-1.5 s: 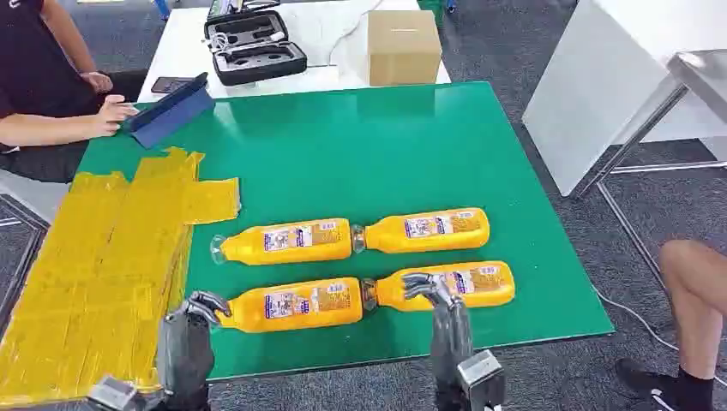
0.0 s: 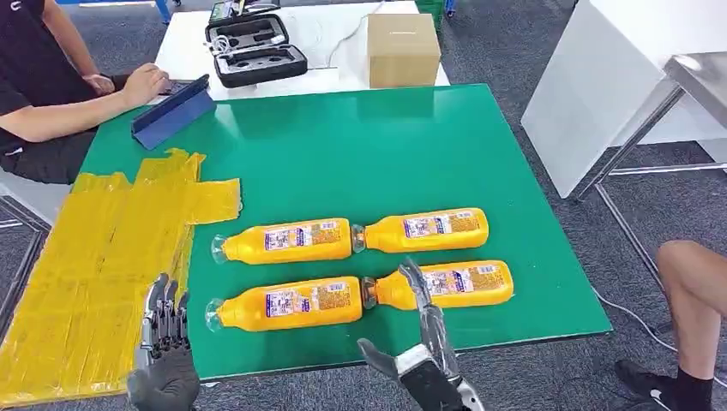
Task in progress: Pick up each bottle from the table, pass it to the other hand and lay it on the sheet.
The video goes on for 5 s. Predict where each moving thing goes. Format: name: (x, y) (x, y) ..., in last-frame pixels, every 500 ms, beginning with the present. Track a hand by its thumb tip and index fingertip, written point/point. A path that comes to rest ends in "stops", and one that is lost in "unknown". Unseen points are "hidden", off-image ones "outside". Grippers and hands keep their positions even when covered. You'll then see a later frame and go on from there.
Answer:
orange bottle with clear cap: (289, 305) (289, 305) (289, 305) (289, 301) (289, 298) (283, 299) (268, 298) (254, 296) (242, 293) (230, 297) (208, 323)
left robot hand: (185, 297)/(164, 275) (198, 302)/(179, 266) (211, 307)/(195, 258) (218, 297)/(209, 248) (225, 291)/(216, 240) (221, 292)/(202, 243) (210, 302)/(175, 251) (198, 312)/(148, 260) (210, 328)/(154, 272) (243, 347)/(192, 292) (243, 354)/(193, 302)
right robot hand: (361, 342)/(401, 267) (324, 333)/(350, 265) (286, 324)/(300, 262) (276, 316)/(293, 266) (277, 312)/(291, 268) (284, 317)/(290, 276) (284, 322)/(283, 277) (284, 328)/(277, 279) (283, 331)/(269, 276) (275, 336)/(256, 275) (259, 358)/(239, 296)
human hand on the left: (158, 72)/(170, 83) (162, 71)/(174, 81) (166, 70)/(177, 79) (171, 67)/(182, 77) (176, 69)/(186, 78) (182, 70)/(194, 81) (184, 67)/(196, 80) (185, 64)/(198, 78) (173, 62)/(189, 75) (154, 60)/(176, 72) (156, 59)/(178, 70)

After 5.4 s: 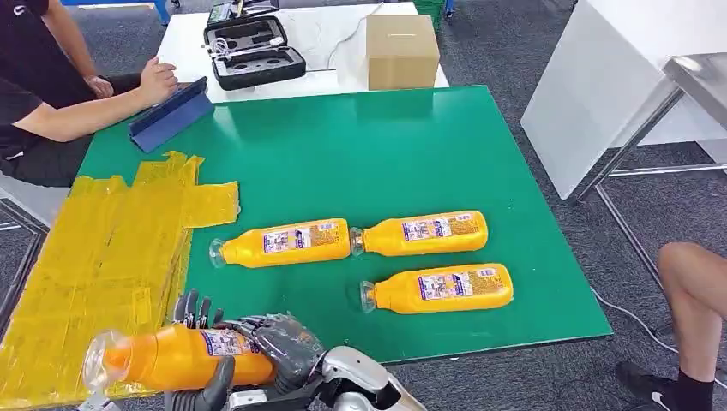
orange bottle with clear cap: (185, 359) (179, 355) (174, 351) (184, 321) (173, 302) (154, 291) (153, 278) (158, 266) (155, 267) (149, 275) (148, 278)
left robot hand: (228, 359)/(182, 296) (218, 354)/(172, 301) (209, 349)/(162, 306) (191, 338)/(175, 286) (195, 319)/(186, 269) (196, 302)/(180, 258) (185, 295)/(182, 251) (172, 291)/(189, 247) (164, 302)/(193, 247) (160, 304)/(198, 239) (154, 258)/(219, 199)
right robot hand: (242, 384)/(218, 324) (247, 380)/(229, 308) (252, 377)/(241, 293) (275, 340)/(277, 254) (306, 283)/(304, 214) (315, 265)/(305, 204) (319, 260)/(311, 198) (326, 254)/(320, 191) (332, 258)/(328, 197) (331, 266)/(329, 207) (321, 262)/(325, 206)
human hand on the left: (156, 58)/(176, 67) (158, 59)/(177, 67) (160, 60)/(178, 68) (163, 62)/(179, 70) (164, 61)/(179, 69) (170, 68)/(184, 76) (166, 74)/(179, 84) (155, 76)/(169, 90) (139, 76)/(155, 90) (113, 117)/(131, 126) (105, 224)/(129, 219)

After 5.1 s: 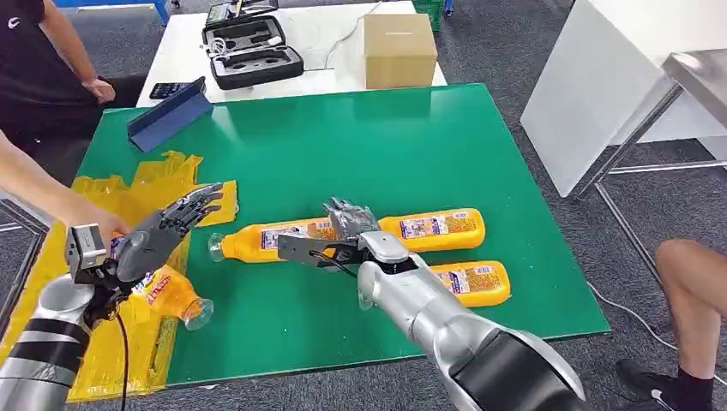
orange bottle with clear cap: (148, 278) (39, 175) (40, 92) (174, 76) (207, 82) stops
orange bottle with clear cap: (283, 240) (283, 240) (283, 241) (303, 244) (308, 245) (310, 232) (244, 168) (166, 207) (144, 227) (139, 245) (111, 322)
orange bottle with clear cap: (423, 232) (423, 232) (423, 232) (445, 238) stops
left robot hand: (153, 252)/(222, 194) (127, 243)/(219, 187) (129, 242)/(227, 186) (140, 230)/(240, 181) (145, 232)/(250, 182) (156, 240)/(249, 190) (126, 273)/(186, 212) (147, 301)/(136, 245) (177, 309)/(134, 250) (181, 310)/(129, 261) (167, 328)/(97, 252)
right robot hand: (319, 261)/(325, 205) (309, 262)/(311, 213) (307, 266)/(311, 224) (335, 267)/(343, 229) (340, 267)/(349, 229) (341, 254)/(353, 220) (298, 215)/(302, 167) (258, 251)/(245, 191) (245, 269)/(228, 205) (235, 290)/(215, 226) (211, 342)/(187, 279)
human hand on the left: (104, 238)/(128, 232) (34, 200)/(75, 218) (9, 104)/(52, 112) (145, 66)/(168, 75) (187, 61)/(210, 66) (175, 45)/(185, 68) (147, 63)/(164, 80) (147, 69)/(166, 83) (149, 70)/(168, 85) (149, 73)/(167, 85) (149, 81)/(164, 87)

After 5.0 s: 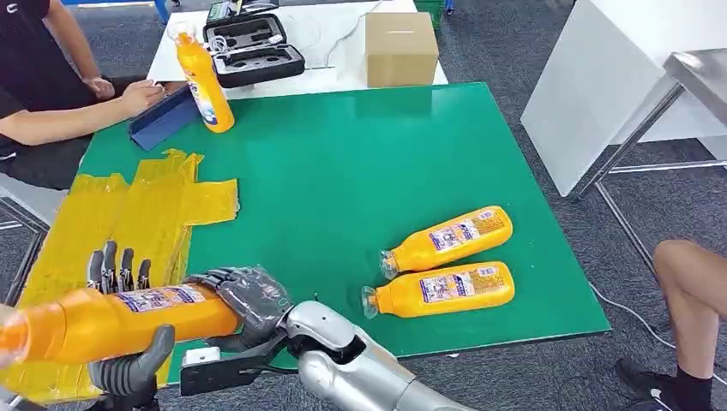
orange bottle with clear cap: (111, 322) (113, 324) (116, 324) (119, 324) (125, 326) (132, 328) (137, 324) (143, 316) (147, 317) (144, 319) (139, 317)
left robot hand: (167, 328)/(97, 252) (175, 329)/(108, 265) (180, 330)/(120, 285) (181, 331)/(125, 287) (181, 334)/(138, 289) (182, 336)/(150, 291) (182, 336)/(160, 281) (182, 332)/(163, 265) (187, 327)/(165, 265) (194, 322)/(165, 266) (190, 316)/(157, 263)
right robot hand: (211, 342)/(187, 279) (212, 345)/(187, 283) (214, 347)/(187, 286) (226, 341)/(203, 278) (259, 324)/(242, 254) (291, 307)/(281, 231) (316, 300)/(311, 220) (328, 306)/(323, 225) (331, 308)/(326, 227) stops
human hand on the left: (149, 81)/(164, 87) (149, 81)/(164, 88) (150, 82)/(165, 89) (149, 81)/(163, 89) (145, 79)/(160, 89) (142, 77)/(157, 89) (127, 87)/(141, 97) (109, 104)/(122, 111) (107, 105)/(121, 112) stops

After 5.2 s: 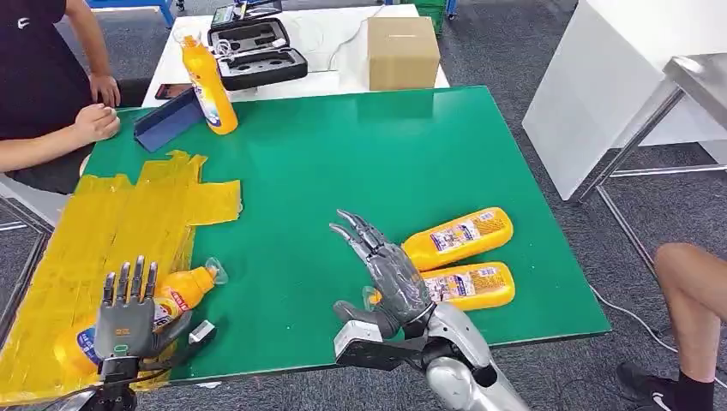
orange bottle with clear cap: (136, 317) (144, 314) (145, 318) (157, 322) (160, 361) (156, 349) (158, 352) (142, 283) (120, 195) (144, 157) (168, 119)
left robot hand: (189, 313)/(153, 262) (193, 322)/(168, 265) (191, 318)/(161, 262) (189, 307)/(166, 244) (113, 286)/(65, 229) (104, 280)/(53, 223) (64, 348)/(56, 230) (92, 368)/(55, 240) (140, 370)/(52, 250) (152, 357)/(68, 241) (164, 345)/(85, 231)
right robot hand: (336, 305)/(329, 225) (337, 305)/(329, 225) (336, 307)/(329, 226) (332, 308)/(325, 227) (306, 298)/(300, 218) (304, 300)/(299, 220) (344, 351)/(351, 259) (399, 370)/(407, 276) (454, 378)/(462, 285) (464, 346)/(477, 269) (474, 314)/(492, 253)
human hand on the left: (102, 106)/(117, 112) (108, 103)/(120, 110) (112, 101)/(125, 110) (110, 101)/(123, 109) (111, 100)/(124, 109) (108, 100)/(122, 109) (123, 176)/(133, 191) (122, 188)/(132, 207) (115, 179)/(127, 202) (133, 138)/(150, 161) (151, 97)/(174, 119)

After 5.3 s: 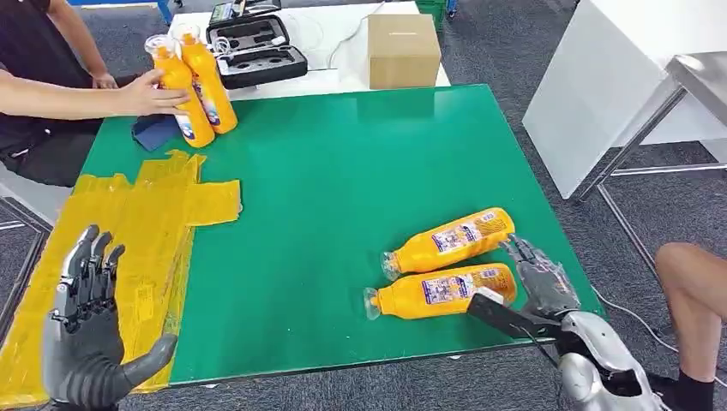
orange bottle with clear cap: (443, 291) (432, 287) (420, 283) (453, 301) (475, 312) (462, 294) (414, 265) (366, 235) (277, 222) (215, 275) (178, 309)
orange bottle with clear cap: (450, 241) (441, 238) (433, 235) (436, 226) stops
left robot hand: (171, 337)/(94, 226) (174, 334)/(100, 224) (177, 330)/(106, 223) (167, 329)/(92, 224) (162, 327)/(87, 224) (171, 325)/(111, 225) (208, 349)/(165, 241) (244, 372)/(219, 257) (277, 356)/(246, 247) (253, 351)/(222, 240) (236, 347)/(206, 236)
right robot hand: (479, 295)/(501, 243) (440, 301)/(458, 248) (400, 307)/(415, 252) (445, 327)/(462, 274) (463, 338)/(482, 284) (471, 313)/(477, 274) (420, 298)/(433, 247) (368, 283)/(390, 220) (293, 277)/(309, 211) (255, 317)/(254, 251) (233, 343)/(222, 277)
human hand on the left: (162, 73)/(187, 94) (156, 78)/(173, 94) (149, 84)/(159, 93) (161, 95)/(174, 100) (161, 97)/(174, 101) (153, 101)/(166, 104) (153, 97)/(166, 101) stops
human hand on the right: (95, 91)/(111, 98) (97, 94)/(111, 101) (98, 97)/(111, 104) (103, 98)/(117, 108) (106, 99)/(118, 109) (95, 104)/(109, 114) (96, 100)/(110, 109) stops

